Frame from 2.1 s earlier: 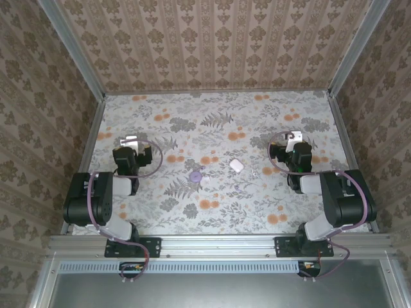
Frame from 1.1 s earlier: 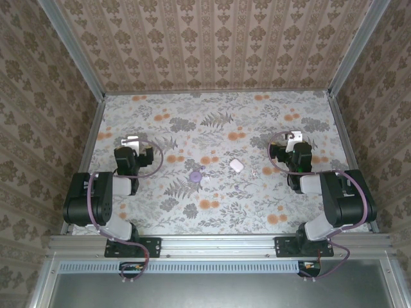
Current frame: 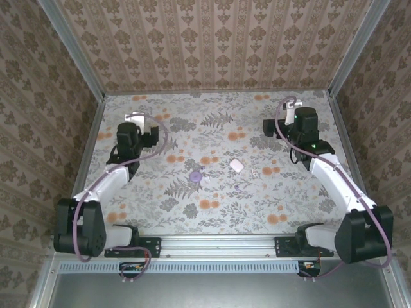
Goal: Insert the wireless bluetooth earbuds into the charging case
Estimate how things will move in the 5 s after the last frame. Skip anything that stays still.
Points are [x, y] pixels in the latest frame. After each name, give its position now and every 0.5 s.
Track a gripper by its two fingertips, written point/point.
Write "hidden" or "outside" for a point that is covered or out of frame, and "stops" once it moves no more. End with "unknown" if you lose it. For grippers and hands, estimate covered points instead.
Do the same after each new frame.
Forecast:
white charging case: [236, 166] hidden hidden hidden hidden hidden hidden hidden hidden hidden [200, 167]
robot's left gripper: [131, 126]/[152, 127] [155, 149]/[175, 150] [162, 156]/[180, 156] [162, 157]/[180, 157] [162, 159]/[180, 159] [172, 158]/[186, 158] [193, 161]/[203, 163] [199, 161]/[207, 163] [200, 163]/[205, 164] [199, 163]/[202, 164] [197, 168]/[199, 171]
robot's right gripper: [268, 121]/[291, 120] [240, 166]/[256, 160] [233, 169]/[247, 161] [231, 171]/[243, 163] [233, 170]/[241, 164] [230, 163]/[236, 157] [212, 171]/[214, 161] [204, 171]/[205, 161] [201, 168]/[203, 158] [200, 173]/[204, 157] [216, 159]/[222, 145]

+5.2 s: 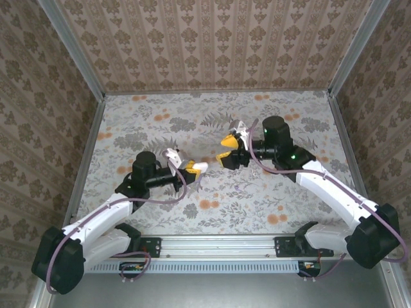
white charging case: [200, 167] [205, 173] [203, 171] [202, 168] [199, 169] [196, 170] [181, 162] [173, 161] stops
robot's left gripper: [198, 167]/[200, 171] [203, 172]/[204, 176] [203, 171]/[204, 176] [201, 169]/[202, 173] [202, 170]/[203, 174] [194, 173]/[196, 176] [177, 165]/[180, 167] [171, 165]/[175, 167] stops
robot's right gripper: [217, 157]/[221, 144] [213, 163]/[214, 152] [207, 175]/[206, 164] [206, 167]/[207, 157] [208, 153]/[211, 142] [217, 155]/[224, 147] [212, 169]/[220, 166] [206, 176]/[213, 173] [205, 177]/[211, 174] [206, 176]/[210, 174] [207, 174]/[209, 173]

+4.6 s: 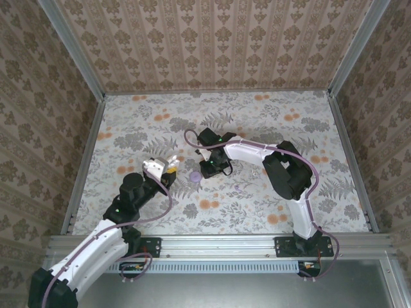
white charging case: [173, 162] [174, 164] [184, 165] [195, 160] [206, 154] [215, 150] stops
white earbud: hidden hidden hidden hidden hidden [218, 142] [216, 145] [214, 147] stops
robot's left gripper: [171, 165]/[175, 167] [172, 168]/[176, 170] [182, 168]/[185, 170] [204, 158]/[206, 161] [213, 152]/[215, 155] [218, 153]/[220, 156] stops
robot's right gripper: [207, 176]/[209, 174] [208, 174]/[209, 173] [215, 158]/[216, 158] [219, 146]/[220, 145] [220, 144]/[221, 143] [219, 145]/[220, 143] [217, 148]/[217, 147] [216, 150]/[216, 149] [214, 151]/[215, 150] stops

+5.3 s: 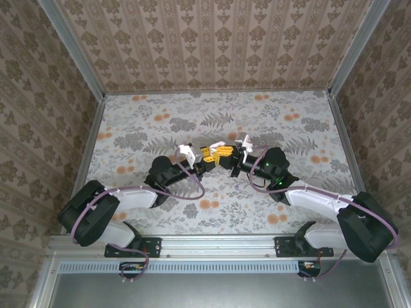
robot's right gripper: [214, 153]/[214, 152] [214, 154]/[214, 153] [215, 155]/[215, 154] [215, 156]/[217, 154] [215, 157]/[217, 153] [216, 156]/[219, 151] [218, 154]/[222, 150] [219, 153]/[223, 148] [223, 154]/[229, 149] [222, 160]/[226, 159] [219, 161]/[223, 160]

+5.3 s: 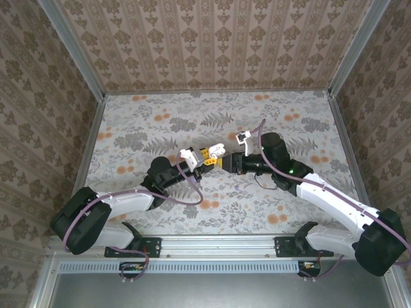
robot's right gripper: [218, 161]/[222, 161] [217, 159]/[222, 158] [218, 157]/[223, 156] [219, 156]/[223, 155] [220, 154]/[224, 153] [223, 153]/[226, 152] [218, 158]/[221, 157] [216, 158]/[219, 157] [215, 155]/[217, 155] stops

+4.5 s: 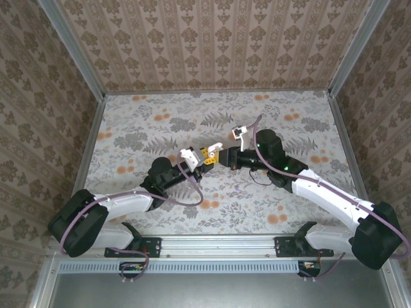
white charging case: [215, 150] [215, 150] [214, 150] [214, 150] [214, 150] [214, 150] [212, 153] [209, 158] [205, 161] [203, 164] [202, 164]
white earbud: [212, 154] [212, 154] [211, 154] [211, 154] [211, 155] [211, 155] [209, 157] [206, 162] [202, 165] [201, 168] [200, 168]
robot's left gripper: [214, 153]/[216, 157] [214, 153]/[216, 156] [214, 153]/[216, 157] [214, 153]/[216, 157] [213, 153]/[216, 157] [213, 153]/[216, 157] [213, 154]/[215, 158] [209, 161]/[211, 164] [203, 164]/[206, 168] [201, 167]/[204, 170] [200, 166]/[202, 170]
robot's right gripper: [215, 155]/[217, 154] [214, 154]/[216, 153] [214, 152]/[216, 152] [214, 152]/[216, 151] [214, 152]/[217, 151] [214, 152]/[218, 151] [218, 154]/[222, 152] [241, 152]/[247, 150] [256, 160]/[263, 158] [252, 169]/[260, 168] [249, 171]/[256, 171]

